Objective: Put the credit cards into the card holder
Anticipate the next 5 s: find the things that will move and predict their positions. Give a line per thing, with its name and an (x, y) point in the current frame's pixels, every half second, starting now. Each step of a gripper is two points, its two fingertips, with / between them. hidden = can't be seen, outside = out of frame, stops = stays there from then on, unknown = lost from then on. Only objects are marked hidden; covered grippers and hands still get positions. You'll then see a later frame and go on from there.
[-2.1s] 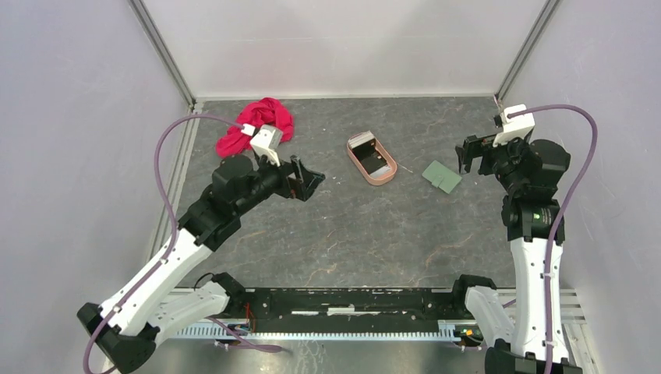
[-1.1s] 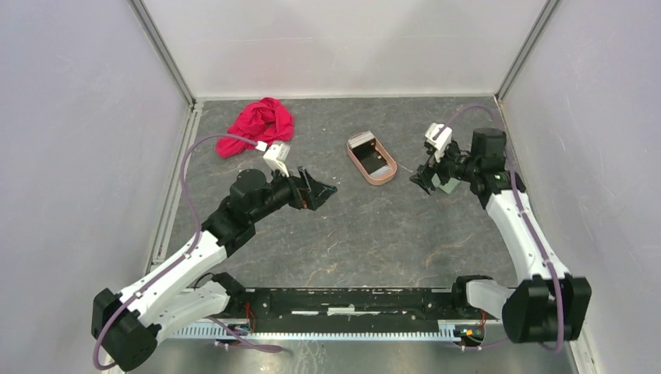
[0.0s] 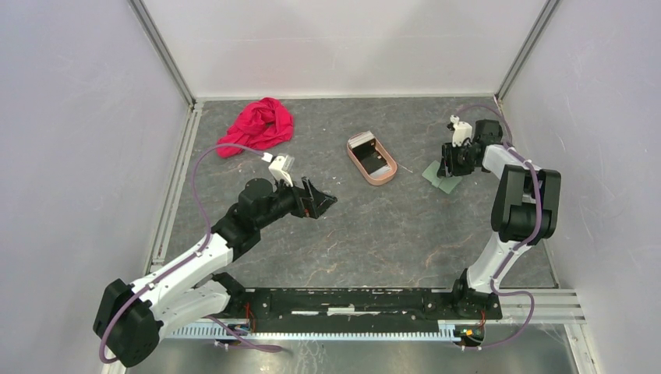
green card holder: (442, 177) (442, 177) (441, 178) (435, 187) (410, 215) (396, 231) (393, 234) (382, 228) (380, 223) stops
robot's left gripper: (316, 194)/(335, 197) (315, 194)/(334, 198) (318, 195)/(336, 199) (330, 203)/(344, 203) (345, 216)/(358, 218) (363, 229)/(375, 233) (387, 233)/(387, 233) (373, 228)/(373, 228) (370, 221)/(370, 221) stops
robot's right gripper: (439, 174)/(447, 173) (438, 176)/(441, 175) (435, 177)/(440, 177) (434, 184)/(434, 184) (412, 212)/(412, 212) (396, 235)/(396, 235) (396, 238)/(396, 238) (390, 246)/(390, 246) (399, 246)/(392, 217) (382, 229)/(376, 201) (379, 238)/(374, 210)

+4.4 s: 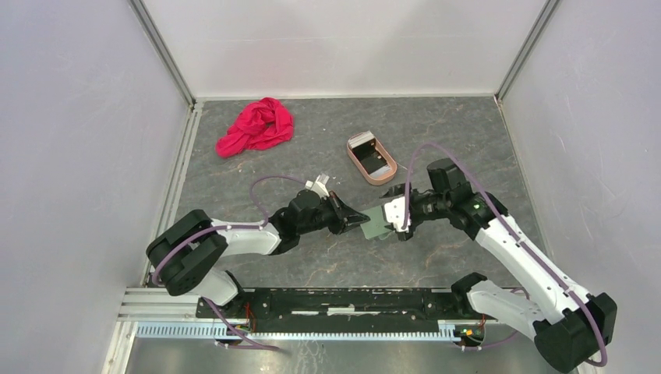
green card holder: (377, 222) (377, 223) (378, 223) (377, 221) (375, 218) (376, 219) (374, 227) (370, 224) (366, 224) (362, 227) (362, 229)
robot's left gripper: (368, 219)/(368, 219) (368, 220)/(368, 220) (368, 218)/(368, 218) (368, 214)/(368, 214) (365, 216)/(365, 216) (368, 215)/(368, 215) (364, 224)/(368, 213) (345, 221)/(355, 219) (341, 227)/(355, 230) (357, 226)/(357, 226) (356, 232)/(356, 232)
robot's right gripper: (385, 225)/(379, 198) (379, 240)/(374, 211) (377, 234)/(374, 210) (377, 229)/(375, 216) (378, 229)/(377, 215) (377, 227)/(376, 211) (378, 217)/(378, 217) (382, 214)/(382, 214) (378, 214)/(378, 214) (376, 222)/(376, 218) (375, 223)/(375, 221)

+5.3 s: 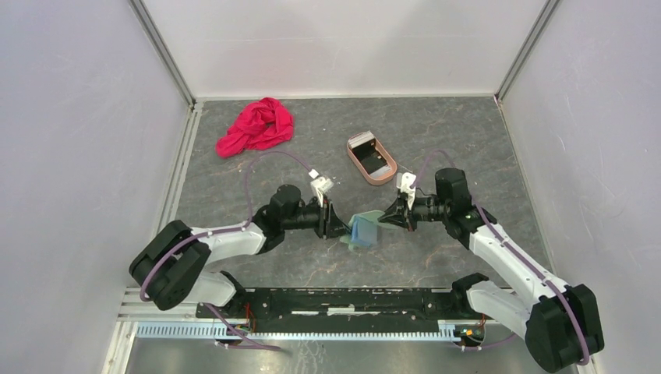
green card holder: (362, 229) (387, 229) (390, 230) (392, 230) (393, 230) (393, 230) (393, 226) (394, 228) (399, 227) stops
robot's left gripper: (350, 227)/(353, 230) (339, 207)/(346, 212) (366, 231)/(374, 232) (377, 229)/(385, 227) (388, 224)/(391, 223) (395, 219)/(398, 217) (397, 216)/(401, 214) (401, 212)/(405, 209) (403, 211)/(408, 208) (402, 213)/(407, 210) (390, 225)/(395, 224)
robot's right gripper: (378, 217)/(378, 217) (397, 219)/(397, 219) (394, 221)/(395, 220) (396, 219)/(397, 218) (396, 220)/(399, 218) (399, 217)/(406, 211) (409, 201)/(418, 190) (405, 218)/(408, 206) (409, 219)/(411, 216) (418, 222)/(420, 221) (413, 227)/(416, 223)

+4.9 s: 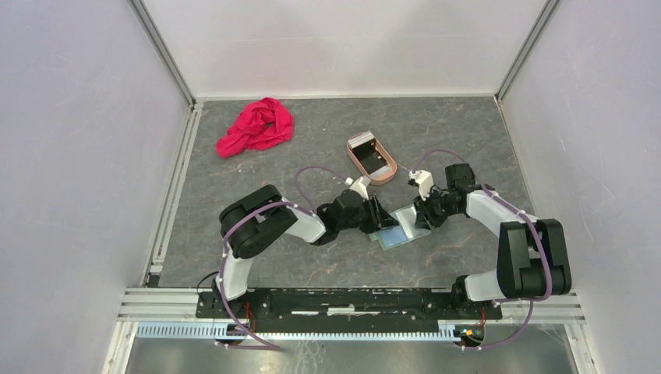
robot's left gripper: (393, 224)/(398, 222) (389, 225)/(390, 224) (378, 214)/(380, 214) (371, 197)/(374, 197) (342, 208)/(353, 209) (371, 227)/(381, 229) (386, 233)/(388, 233) (386, 239)/(387, 239) (376, 228)/(378, 228) (376, 220)/(380, 221) (377, 212)/(382, 214)
robot's right gripper: (415, 225)/(418, 222) (402, 227)/(404, 224) (401, 226)/(402, 226) (395, 232)/(396, 230) (405, 220)/(406, 218) (406, 223)/(408, 219) (408, 219)/(409, 217) (409, 220)/(411, 218) (403, 228)/(405, 225) (398, 221)/(400, 217) (400, 220)/(401, 216)

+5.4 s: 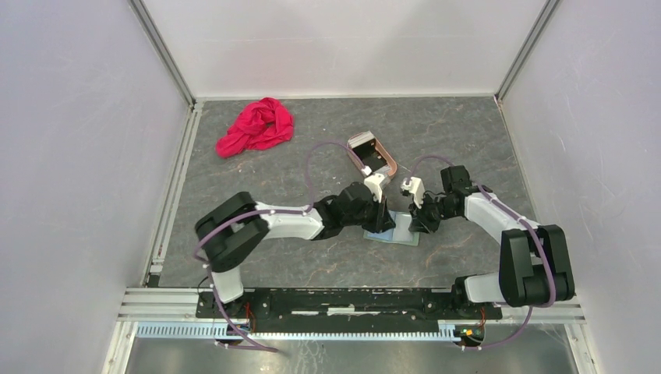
robot's left gripper: (393, 224)/(395, 225) (389, 232)/(390, 232) (391, 231)/(393, 231) (396, 224)/(398, 224) (389, 209)/(391, 210) (387, 214)/(389, 214) (377, 224)/(378, 224) (379, 222)/(380, 222) (382, 212)/(384, 212) (369, 187)/(374, 188) (318, 153)/(340, 153)
robot's right gripper: (409, 229)/(410, 226) (411, 230)/(412, 228) (408, 228)/(409, 225) (402, 222)/(403, 218) (401, 219)/(401, 216) (411, 233)/(412, 230) (412, 233)/(413, 230) (406, 224)/(407, 221) (403, 223)/(404, 220) stops

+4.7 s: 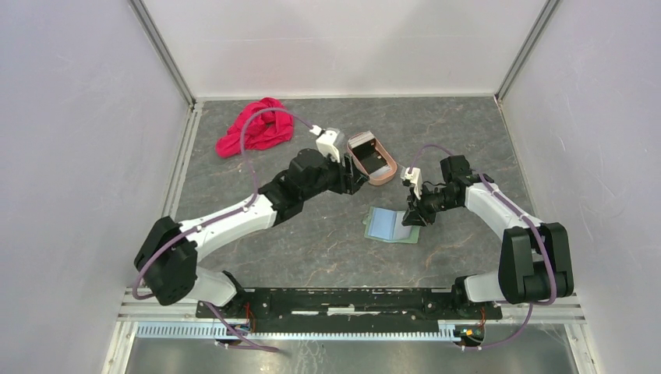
robot's left gripper: (352, 172)/(367, 176) (320, 135)/(343, 137) (345, 109)/(367, 125) (352, 122)/(370, 138) (357, 127)/(372, 146) (358, 131)/(370, 148) (357, 130)/(367, 145) stops
robot's right gripper: (402, 222)/(403, 219) (402, 206)/(403, 201) (399, 187)/(409, 162) (409, 188)/(420, 168) (408, 192)/(419, 173) stops

